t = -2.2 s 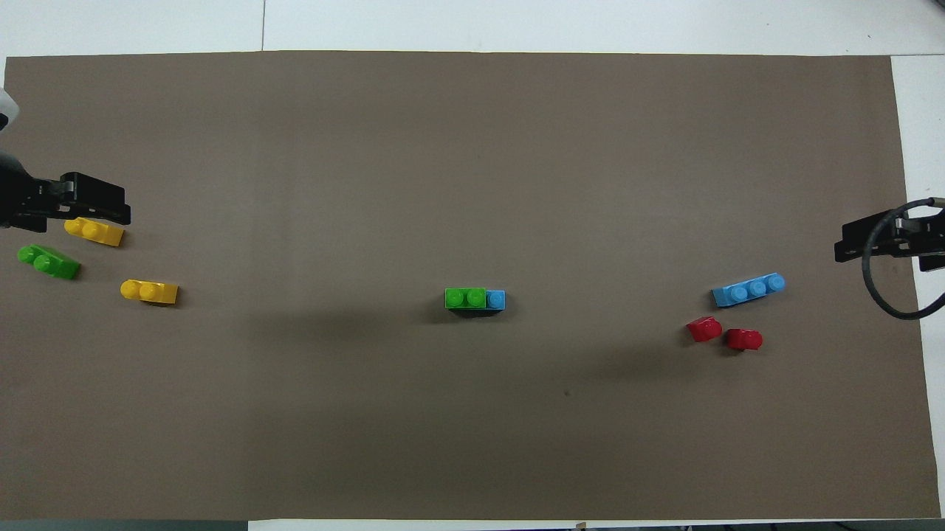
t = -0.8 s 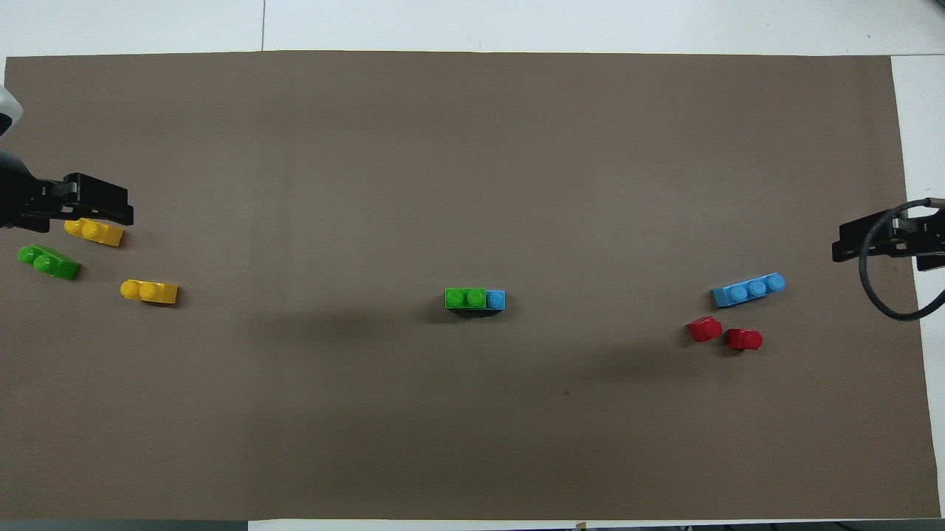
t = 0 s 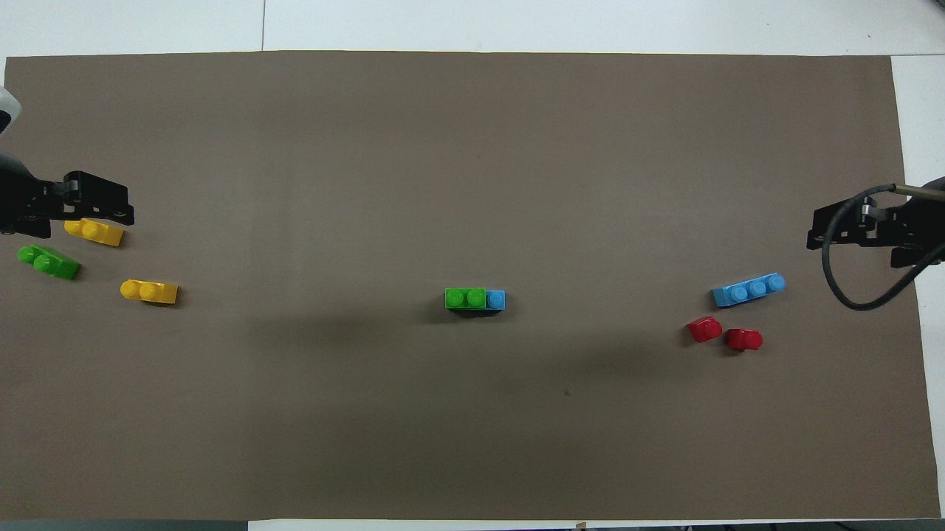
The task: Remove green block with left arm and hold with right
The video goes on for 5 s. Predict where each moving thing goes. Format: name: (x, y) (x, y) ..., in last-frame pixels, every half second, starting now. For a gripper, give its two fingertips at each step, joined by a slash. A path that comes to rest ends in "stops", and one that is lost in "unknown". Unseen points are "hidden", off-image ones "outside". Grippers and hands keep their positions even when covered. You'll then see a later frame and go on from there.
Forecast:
robot's left gripper: (124, 214)/(46, 230) (146, 214)/(81, 261) (178, 213)/(135, 279) (228, 222)/(202, 295) (281, 240)/(274, 313) (333, 267)/(339, 337) (396, 278)/(408, 341) (432, 286)/(443, 346) (440, 280)/(452, 337) (452, 272)/(463, 326) (451, 273)/(462, 326)
robot's right gripper: (887, 259)/(808, 241) (783, 283)/(721, 240) (684, 305)/(651, 241) (630, 317)/(611, 251) (580, 316)/(576, 251) (556, 313)/(555, 252) (543, 318)/(541, 259) (529, 319)/(527, 262) (529, 324)/(523, 270) (515, 330)/(507, 277) (503, 331)/(498, 279)

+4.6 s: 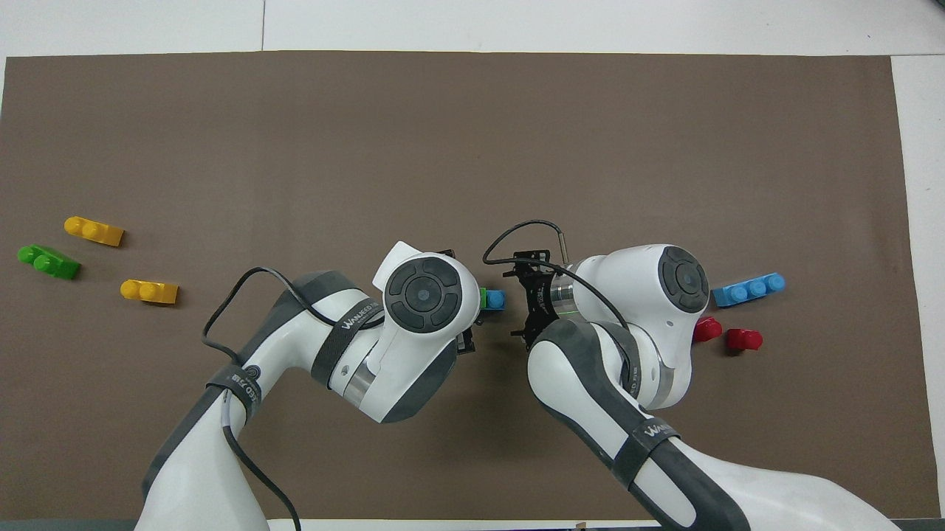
green toy brick: (465, 298) hidden hidden hidden hidden hidden hidden (378, 274) (275, 252) (194, 236) (175, 232)
long blue toy brick: (475, 301) (474, 301) (474, 301) (473, 304) (472, 307) (472, 307) (472, 307) (480, 301) (569, 265) (644, 249) (673, 248)
robot's left gripper: (452, 272)/(463, 325) (452, 274)/(462, 327) (454, 276)/(464, 329) (454, 276)/(463, 329) (453, 279)/(461, 331) (456, 296)/(457, 317) (446, 286)/(448, 306) (368, 262)/(368, 284) (256, 230)/(252, 252) (172, 218)/(166, 239) (169, 215)/(160, 233)
robot's right gripper: (514, 330)/(507, 277) (502, 331)/(497, 279) (500, 333)/(495, 282) (493, 318)/(491, 298) (491, 317)/(491, 298) (491, 318)/(490, 299) (492, 316)/(491, 297) (499, 310)/(499, 291) (593, 266)/(590, 246) (665, 255)/(662, 236) (685, 255)/(681, 236)

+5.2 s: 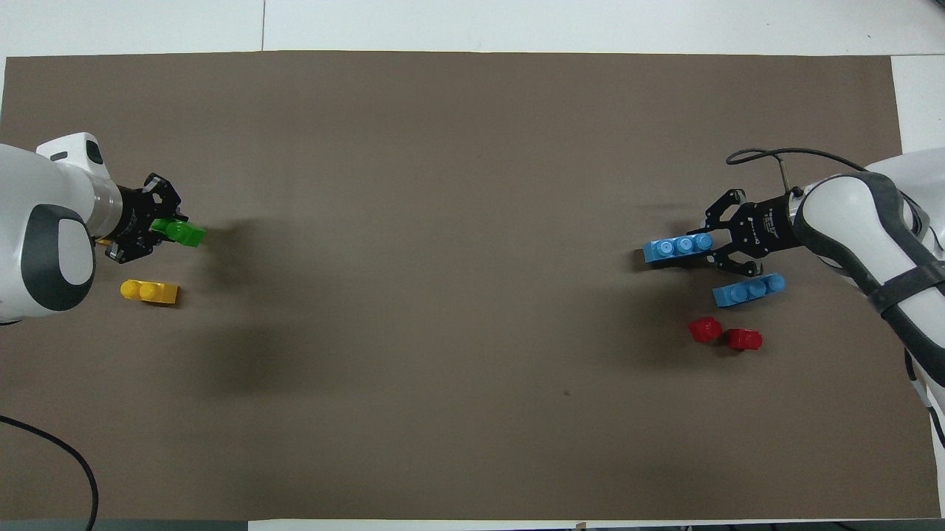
robot's left gripper: (178, 216)/(168, 233) (183, 218)/(173, 235) (182, 218)/(173, 234) (181, 204)/(156, 242) (190, 185)/(151, 223) (172, 192)/(113, 213) (151, 206)/(82, 214) (107, 225)/(27, 232) (102, 238)/(21, 245) stops
robot's right gripper: (693, 255)/(688, 236) (693, 256)/(688, 237) (693, 257)/(687, 234) (693, 263)/(678, 213) (731, 257)/(701, 206) (786, 245)/(731, 211) (807, 264)/(736, 246) (800, 270)/(727, 266) (811, 274)/(737, 271) (846, 268)/(768, 264) (870, 263)/(791, 253)

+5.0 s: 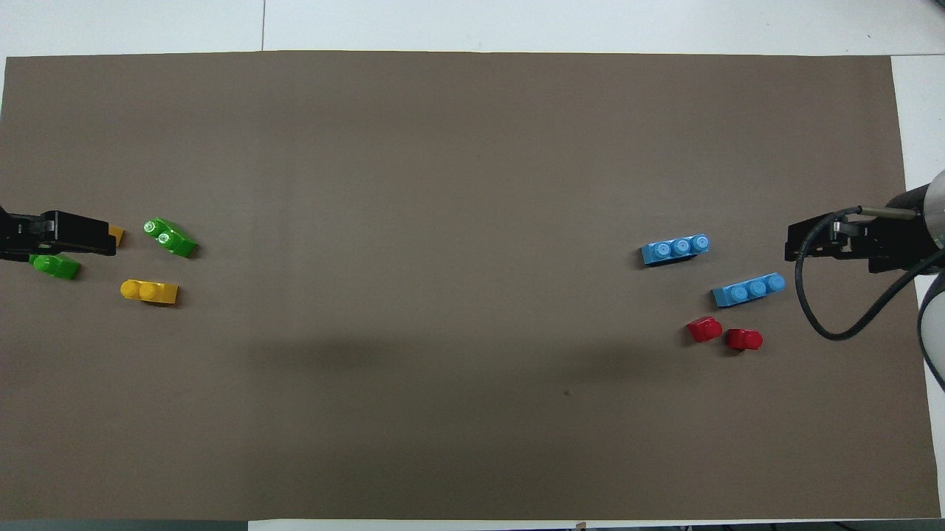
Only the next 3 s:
robot's right gripper: (870, 263)/(791, 252) (867, 258)/(788, 247) (870, 252)/(791, 243) (884, 254)/(805, 246) (892, 253)/(813, 244) (908, 248)/(827, 239) (909, 248)/(828, 239)

